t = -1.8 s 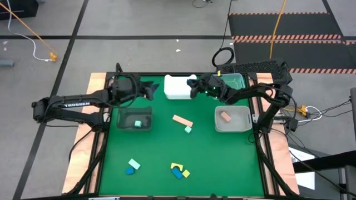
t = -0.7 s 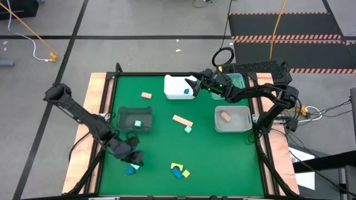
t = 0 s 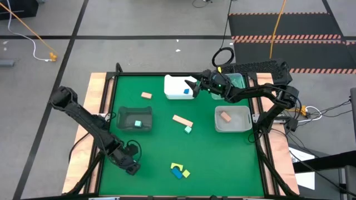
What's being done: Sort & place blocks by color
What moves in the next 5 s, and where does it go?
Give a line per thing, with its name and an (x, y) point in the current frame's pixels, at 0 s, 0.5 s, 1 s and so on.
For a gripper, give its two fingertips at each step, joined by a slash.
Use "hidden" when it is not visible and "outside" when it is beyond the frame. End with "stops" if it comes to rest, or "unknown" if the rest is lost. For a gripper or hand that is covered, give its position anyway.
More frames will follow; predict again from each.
robot's left gripper: (128, 169)/(134, 173) (127, 159)/(130, 167) (131, 165)/(130, 174) (132, 167)/(131, 176) (128, 165)/(129, 174) (132, 166)/(133, 175) (131, 173)/(132, 178) (131, 173)/(132, 181) (124, 175)/(127, 183) (119, 179)/(121, 187) (120, 180)/(122, 188)
robot's right gripper: (185, 80)/(189, 74) (185, 83)/(189, 77) (184, 85)/(188, 80) stops

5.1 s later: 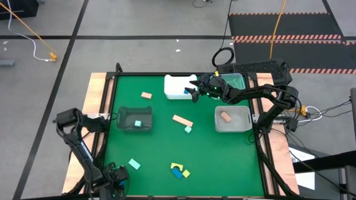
small blue block: (121, 182) hidden hidden hidden (168, 104) (176, 86) (180, 80) (181, 79) (181, 79) hidden hidden
robot's left gripper: (120, 180)/(123, 188) (121, 180)/(122, 184) (130, 171)/(133, 175) (147, 134)/(150, 138) (172, 94)/(175, 98) (178, 76)/(180, 81) (181, 77)/(183, 82) (182, 77)/(184, 82) (180, 74)/(183, 80) (176, 74)/(180, 81) (170, 85)/(175, 90)
robot's right gripper: (184, 87)/(189, 82) (184, 87)/(189, 82) (184, 86)/(188, 82) (185, 90)/(186, 90) (188, 88)/(188, 90) (184, 80)/(182, 81) (180, 79)/(180, 79) (178, 79)/(178, 79) (178, 78)/(178, 79) (183, 73)/(185, 73) (182, 82)/(184, 80)

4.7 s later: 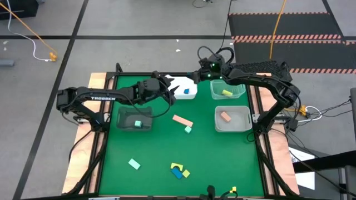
short pink block: hidden hidden hidden (146, 96) hidden hidden hidden hidden (176, 88) (177, 89) (187, 91)
robot's left gripper: (175, 79)/(179, 86) (164, 88)/(169, 93) (149, 87)/(153, 92) (145, 88)/(145, 95) (148, 92)/(147, 98) (146, 94)/(147, 98) (152, 82)/(154, 85) (173, 84)/(175, 88) (176, 86)/(178, 90) (177, 88)/(179, 92) (175, 89)/(179, 96)
robot's right gripper: (186, 76)/(188, 75) (181, 83)/(184, 80) (181, 82)/(186, 77) (183, 78)/(188, 73) (183, 79)/(188, 74) (184, 81)/(189, 76) (184, 82)/(188, 77) (177, 90)/(177, 81) (176, 92)/(176, 82) (175, 92)/(175, 88) (180, 86)/(181, 83)

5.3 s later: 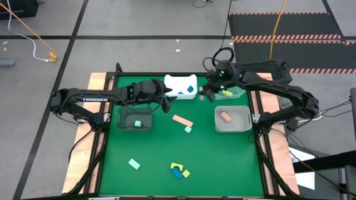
short pink block: (201, 94) hidden hidden hidden hidden hidden (222, 117) stops
long pink block: (182, 121) (182, 121) (182, 121) (182, 121) (182, 121) (183, 118) (185, 112) (188, 105) (190, 101) (192, 98) (195, 97)
robot's left gripper: (172, 90)/(177, 96) (174, 95)/(177, 102) (178, 107)/(177, 115) (181, 118)/(178, 126) (179, 115)/(178, 123) (177, 117)/(178, 123) (180, 113)/(181, 117) (181, 105)/(183, 109) (186, 100)/(187, 104) (187, 95)/(189, 99) (186, 96)/(190, 104)
robot's right gripper: (197, 93)/(198, 90) (226, 114)/(228, 112) (227, 122)/(232, 118) (219, 120)/(224, 114) (219, 120)/(223, 114) (216, 118)/(219, 112) (211, 115)/(215, 109) (198, 99)/(203, 98) (194, 95)/(197, 94) stops

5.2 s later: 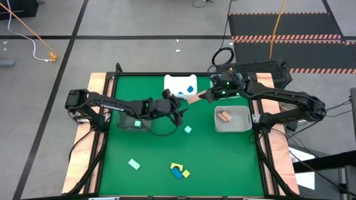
long pink block: (197, 97) (216, 113) hidden hidden hidden hidden (237, 119) stops
mint green cube: (188, 129) (188, 129) (188, 129) (188, 129) (187, 129) (188, 129) (191, 126) hidden hidden hidden (140, 117)
robot's left gripper: (185, 99)/(189, 108) (185, 117)/(187, 125) (187, 125)/(190, 131) (187, 125)/(191, 132) (186, 126)/(189, 133) (189, 127)/(191, 131) (192, 123)/(194, 127) (191, 109)/(193, 113) (170, 102)/(173, 106) (138, 117)/(142, 120) (133, 117)/(141, 121)
robot's right gripper: (199, 96)/(200, 96) (219, 112)/(219, 111) (235, 119)/(236, 118) (238, 117)/(240, 116) (235, 118)/(238, 115) (233, 119)/(238, 115) (222, 112)/(226, 108) (211, 105)/(212, 102) (210, 103)/(211, 101) (207, 101)/(207, 99) (203, 112)/(202, 108)

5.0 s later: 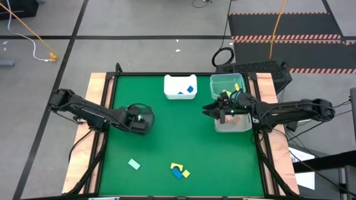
yellow arch block: (177, 166) (177, 166) (177, 166) (177, 166) (177, 166) (177, 166) (176, 164) (176, 162) (176, 162) (177, 157) (177, 149)
robot's left gripper: (133, 117)/(141, 121) (137, 117)/(147, 120) (156, 121)/(163, 126) (162, 138)/(166, 146) (159, 147)/(162, 156) (158, 149)/(161, 158) (159, 148)/(161, 157) (159, 146)/(162, 155) (159, 145)/(162, 154) (160, 144)/(163, 154) (163, 136)/(167, 144)
robot's right gripper: (203, 112)/(202, 108) (198, 122)/(198, 116) (189, 138)/(190, 130) (183, 158)/(183, 150) (180, 168)/(180, 159) (180, 171)/(179, 162) (178, 166)/(179, 158) (178, 163)/(178, 155) (177, 164)/(177, 157) (177, 161)/(177, 158) (184, 129)/(185, 126)

